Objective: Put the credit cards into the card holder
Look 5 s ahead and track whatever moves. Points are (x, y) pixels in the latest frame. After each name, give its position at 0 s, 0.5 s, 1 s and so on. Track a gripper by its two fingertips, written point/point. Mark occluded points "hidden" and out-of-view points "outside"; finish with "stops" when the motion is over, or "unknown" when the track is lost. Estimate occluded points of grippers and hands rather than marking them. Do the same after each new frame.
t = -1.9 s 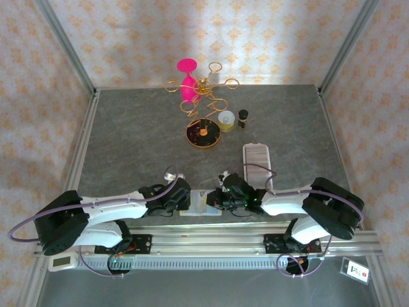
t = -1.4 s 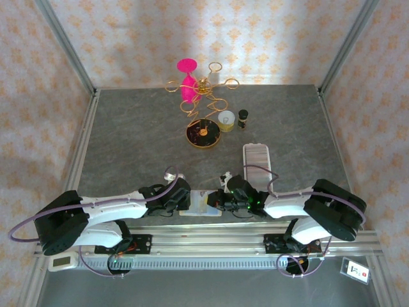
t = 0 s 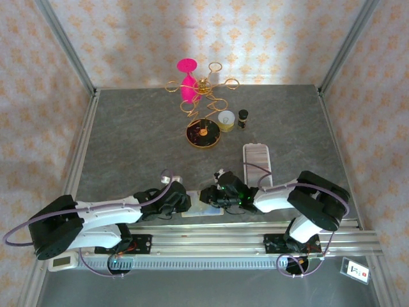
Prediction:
robot's right gripper: (199, 197)/(202, 198) (204, 196)/(210, 197) (201, 198)/(204, 199) (196, 199)/(199, 200) (198, 198)/(200, 198) (197, 200)/(198, 200) (199, 194)/(203, 194) (209, 200)/(216, 201) (206, 200)/(212, 202) (207, 201)/(211, 201) (211, 197)/(211, 197)

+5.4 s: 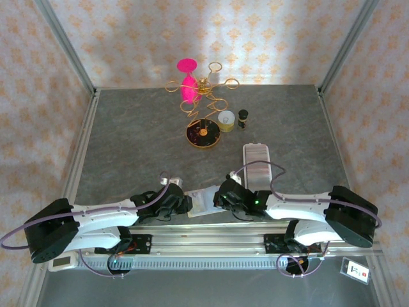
robot's left gripper: (184, 202)/(191, 202) (183, 195)/(188, 194) (175, 189)/(185, 186) (172, 194)/(181, 191) (174, 197)/(182, 195) (179, 199)/(186, 197) (190, 203)/(196, 203) (188, 201)/(193, 201) (183, 199)/(192, 199) stops
robot's right gripper: (216, 197)/(216, 197) (205, 199)/(205, 199) (197, 199)/(198, 199) (191, 200)/(193, 201) (193, 198)/(197, 199) (205, 178)/(210, 170) (244, 192)/(245, 178) (260, 192)/(260, 178) (260, 195)/(257, 181) (260, 191)/(258, 183) (260, 190)/(259, 185)

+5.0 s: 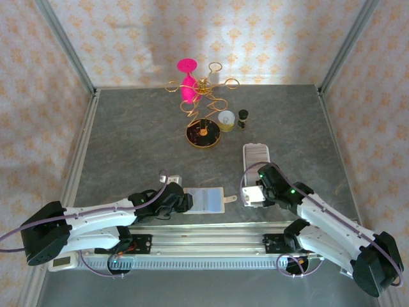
pale credit card: hidden hidden hidden hidden (242, 178) (231, 175) (220, 188) (211, 195) (207, 196) stops
robot's right gripper: (260, 190)/(259, 185) (261, 189)/(260, 186) (261, 188)/(261, 185) (261, 188)/(261, 188) (246, 179)/(246, 179) (236, 164)/(236, 164) (222, 190)/(222, 190) (214, 195)/(214, 195) (210, 196)/(210, 196) stops

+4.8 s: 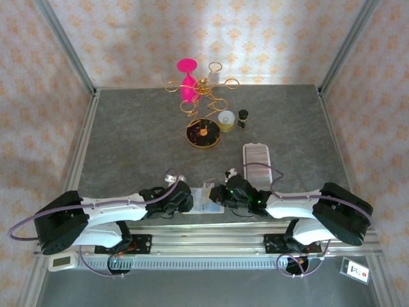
pale credit card: (207, 195) (205, 198) (203, 199) (200, 200) (196, 200) stops
robot's right gripper: (210, 194)/(210, 194) (209, 196)/(209, 196) (207, 201)/(207, 201) (203, 200)/(203, 200) (198, 199)/(202, 200) (198, 199)/(200, 200) (199, 199)/(200, 200) (198, 199)/(200, 200) (197, 198)/(202, 200) (197, 197)/(202, 199) (195, 195)/(200, 197)

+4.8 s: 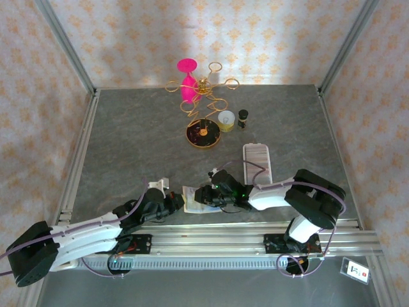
robot's left gripper: (185, 199)/(185, 199) (183, 197)/(183, 197) (182, 195)/(182, 195) (183, 194)/(183, 194) (183, 194)/(183, 194) (183, 194)/(183, 194) (191, 193)/(191, 193) (208, 193)/(208, 193) (205, 194)/(210, 193) (198, 194)/(199, 194) (198, 197)/(198, 197)
robot's right gripper: (195, 197)/(199, 198) (204, 190)/(209, 191) (230, 188)/(235, 190) (227, 190)/(229, 191) (224, 193)/(228, 194) (218, 187)/(218, 187) (207, 188)/(207, 188) (218, 193)/(218, 193) (218, 192)/(224, 194) (221, 192)/(227, 194) (224, 193)/(229, 195)

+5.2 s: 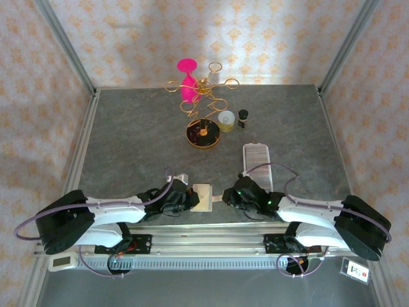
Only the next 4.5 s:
robot's right gripper: (224, 195)/(228, 196) (223, 196)/(223, 196) (222, 196)/(222, 196) (219, 194)/(219, 194) (206, 195)/(206, 195) (204, 196)/(204, 196) stops

